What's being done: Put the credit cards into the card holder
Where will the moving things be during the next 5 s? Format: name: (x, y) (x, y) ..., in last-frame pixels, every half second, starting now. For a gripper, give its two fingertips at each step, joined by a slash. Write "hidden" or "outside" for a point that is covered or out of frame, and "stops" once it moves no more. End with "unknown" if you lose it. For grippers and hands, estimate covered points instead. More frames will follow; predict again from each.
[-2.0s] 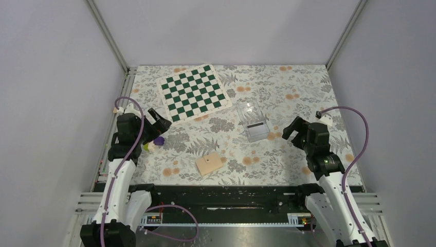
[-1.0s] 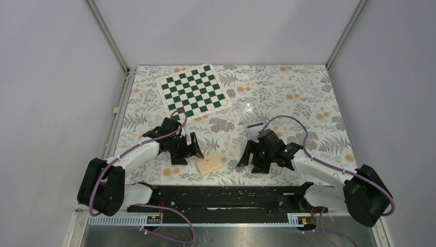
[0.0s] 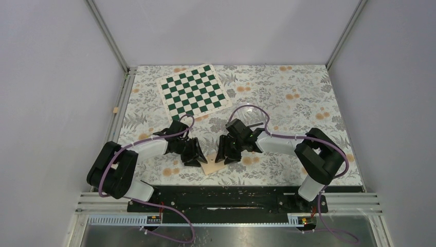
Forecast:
tan card holder: (213, 163) (215, 162) (215, 162) (214, 164) (216, 162) (218, 152) (219, 148) (221, 148) stops
robot's left gripper: (201, 165)/(207, 162) (203, 164)/(209, 161) (202, 165)/(207, 162) (204, 164)/(207, 162) (208, 159)/(208, 159) (209, 148)/(210, 148) (210, 145)/(210, 145) (208, 144)/(211, 143) (204, 137)/(210, 136) (219, 144)/(222, 143) (224, 146)/(227, 144)
robot's right gripper: (216, 161)/(224, 163) (214, 160)/(224, 162) (220, 161)/(232, 162) (219, 164)/(226, 165) (219, 163)/(226, 165) (220, 152)/(232, 155) (218, 155)/(225, 156) (218, 153)/(218, 153) (222, 154)/(223, 154) stops

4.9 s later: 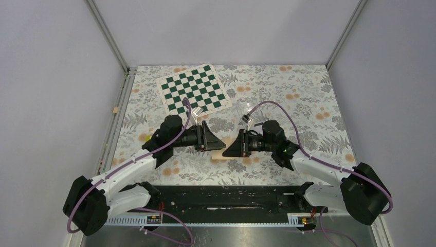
tan card holder: (224, 149) (225, 149) (226, 150) (227, 153) (226, 156) (227, 159) (226, 160) (226, 161) (226, 161) (226, 162) (218, 153)
robot's left gripper: (223, 147)/(226, 145) (234, 138)/(235, 136) (227, 135)/(232, 133) (229, 138)/(235, 137) (219, 136)/(226, 134) (218, 142)/(224, 144) (218, 145)/(224, 147) (219, 140)/(225, 141) (223, 142)/(225, 142) (223, 143)/(223, 143) (211, 133)/(212, 133)
robot's right gripper: (222, 154)/(223, 154) (223, 155)/(223, 155) (224, 156)/(225, 156) (224, 159)/(225, 159) (225, 162)/(225, 162) (226, 166)/(226, 166) (225, 166)/(225, 167) (226, 168)/(226, 168) (226, 168)/(226, 168) (226, 168)/(226, 168) (224, 161)/(230, 158)

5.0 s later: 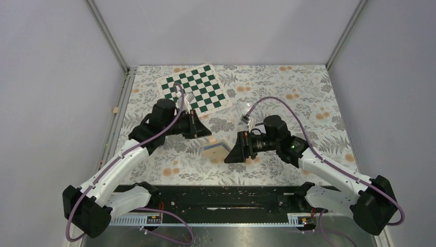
tan card holder: (217, 151) (212, 152) (211, 145) (222, 157) (220, 151) (219, 151) (221, 159) (224, 163) (223, 161) (226, 153) (229, 146)
robot's left gripper: (211, 133)/(211, 133) (208, 131)/(209, 131) (214, 133)/(214, 133) (217, 134)/(217, 134) (218, 132)/(218, 132) (218, 135)/(218, 135) (219, 140)/(219, 141) (221, 140)/(221, 140) (223, 136)/(223, 136) (227, 129)/(227, 129) (204, 127)/(214, 128)
robot's right gripper: (224, 161)/(232, 158) (230, 159)/(241, 154) (231, 159)/(239, 150) (226, 152)/(232, 140) (224, 149)/(228, 136) (228, 151)/(231, 134) (229, 151)/(232, 131) (225, 151)/(224, 135) (222, 147)/(221, 141) (220, 146)/(220, 146) (228, 134)/(228, 134)

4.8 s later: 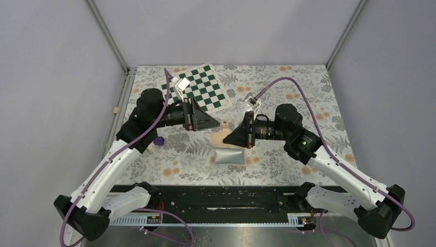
tan card holder: (228, 147) (232, 144) (234, 141) (234, 141) (233, 142) (233, 142) (233, 141) (233, 139) (233, 139) (232, 137) (229, 138)
robot's left gripper: (213, 122)/(220, 123) (204, 143)/(213, 142) (212, 143)/(219, 142) (213, 146)/(219, 145) (217, 145)/(222, 145) (225, 140)/(228, 140) (228, 140)/(228, 140) (227, 140)/(227, 140) (227, 139)/(227, 139) (226, 138)/(229, 137) (230, 137)/(230, 137)
robot's right gripper: (223, 139)/(223, 139) (233, 130)/(233, 130) (230, 130)/(230, 130) (230, 129)/(230, 129) (230, 129)/(230, 129) (228, 130)/(228, 130) (227, 128)/(228, 128) (237, 137)/(240, 133) (233, 138)/(236, 133) (232, 132)/(232, 132) (227, 131)/(227, 131)

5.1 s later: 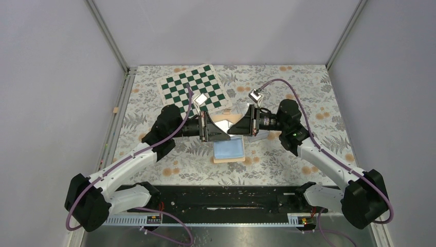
tan card holder: (228, 138) (226, 134) (224, 131) (224, 131) (226, 134) (230, 137) (240, 142) (253, 160) (265, 169) stops
clear plastic box with cards: (253, 121) (253, 121) (253, 121) (253, 121) (253, 121) (253, 121) (253, 121) (253, 121) (253, 121) (250, 121) (239, 121)
robot's left gripper: (230, 136)/(230, 136) (228, 132)/(228, 132) (218, 135)/(223, 132) (222, 139)/(222, 139) (224, 144)/(224, 144) (222, 144)/(223, 144) (211, 142)/(223, 141) (213, 140)/(226, 136) (234, 122)/(246, 117) (242, 118)/(243, 118) (229, 118)/(230, 118)
robot's right gripper: (227, 131)/(227, 132) (229, 136)/(229, 137) (227, 135)/(227, 135) (225, 130)/(226, 132) (225, 131)/(225, 132) (224, 130)/(224, 130) (237, 139)/(237, 139) (252, 157)/(252, 157) (267, 165)/(267, 165) stops

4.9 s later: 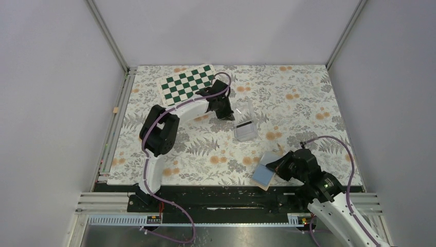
tan card holder: (268, 169) (262, 164) (255, 159) (258, 167) stops
clear plastic box with cards: (243, 121) (226, 123) (218, 128) stops
robot's left gripper: (233, 119)/(234, 118) (213, 122)/(213, 122) (206, 126)/(208, 125) (202, 126)/(209, 123) (195, 126)/(208, 121) (203, 141)/(217, 138) (208, 138)/(220, 134) (219, 167)/(228, 162) (231, 175)/(240, 171) stops
robot's right gripper: (267, 166)/(267, 166) (261, 159)/(261, 159) (254, 154)/(254, 154) (254, 156)/(262, 165) (259, 162)/(272, 173) (256, 167)/(270, 179) (251, 164)/(264, 176) (246, 150)/(261, 160) (263, 147)/(281, 151) (270, 152)/(279, 153) (272, 152)/(275, 152)

